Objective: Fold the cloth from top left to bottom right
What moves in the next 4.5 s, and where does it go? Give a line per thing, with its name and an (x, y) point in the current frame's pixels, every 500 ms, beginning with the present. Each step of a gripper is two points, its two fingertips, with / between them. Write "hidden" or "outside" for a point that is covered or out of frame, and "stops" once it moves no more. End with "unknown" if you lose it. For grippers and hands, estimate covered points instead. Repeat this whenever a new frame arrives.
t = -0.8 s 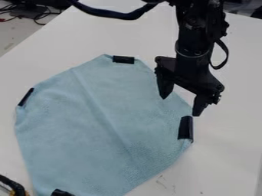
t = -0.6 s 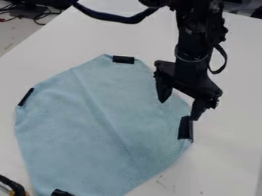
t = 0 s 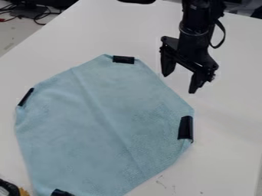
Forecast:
light blue cloth with black taped corners: (99, 128) (99, 128) (99, 128) (99, 128) (99, 127) (100, 126) (102, 121) (102, 123) (100, 131) (99, 132)
black robot gripper: (165, 76)/(191, 93) (140, 48)/(161, 64) (120, 43)/(140, 58) (111, 48)/(129, 61) (114, 53)/(129, 62) (121, 58)/(128, 62) (123, 48)/(128, 51) (121, 55)/(126, 59) (121, 88)/(126, 92) (122, 113)/(127, 117)

